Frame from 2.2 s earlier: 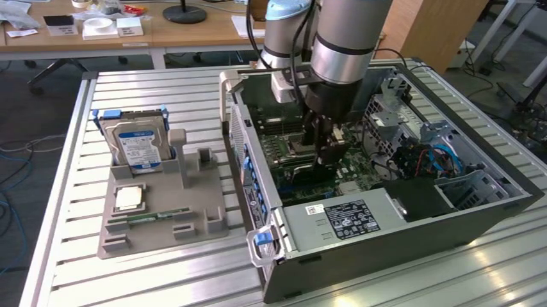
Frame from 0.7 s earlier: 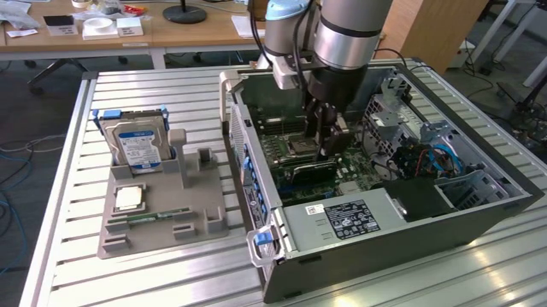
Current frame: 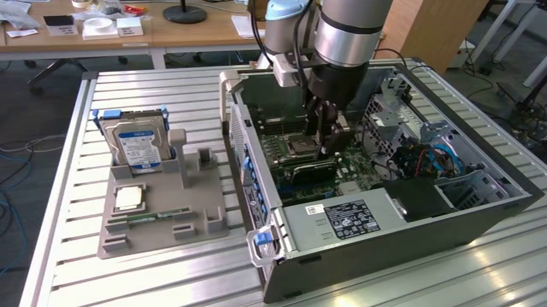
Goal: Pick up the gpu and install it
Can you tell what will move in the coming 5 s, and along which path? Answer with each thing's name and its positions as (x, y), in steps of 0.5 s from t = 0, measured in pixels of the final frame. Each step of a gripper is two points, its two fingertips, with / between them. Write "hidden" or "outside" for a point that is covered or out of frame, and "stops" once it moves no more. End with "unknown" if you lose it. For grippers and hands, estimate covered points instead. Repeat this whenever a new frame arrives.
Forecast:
gripper: (310, 135)/(320, 157) (310, 135)/(320, 157) (310, 135)/(320, 157) (311, 138)/(319, 155) (312, 143)/(316, 151) (314, 146)/(314, 147) (314, 147)/(314, 147) (314, 147)/(314, 147) (313, 149)/(314, 149) stops

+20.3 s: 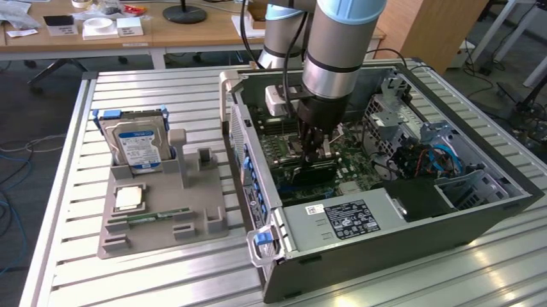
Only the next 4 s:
gripper: (305, 163)/(305, 163) (305, 163)/(305, 163) (306, 161)/(306, 161) (307, 157)/(307, 158) (308, 154)/(308, 154) (309, 150)/(309, 150) (310, 145)/(310, 145) (312, 140)/(312, 141) (312, 137)/(313, 138)

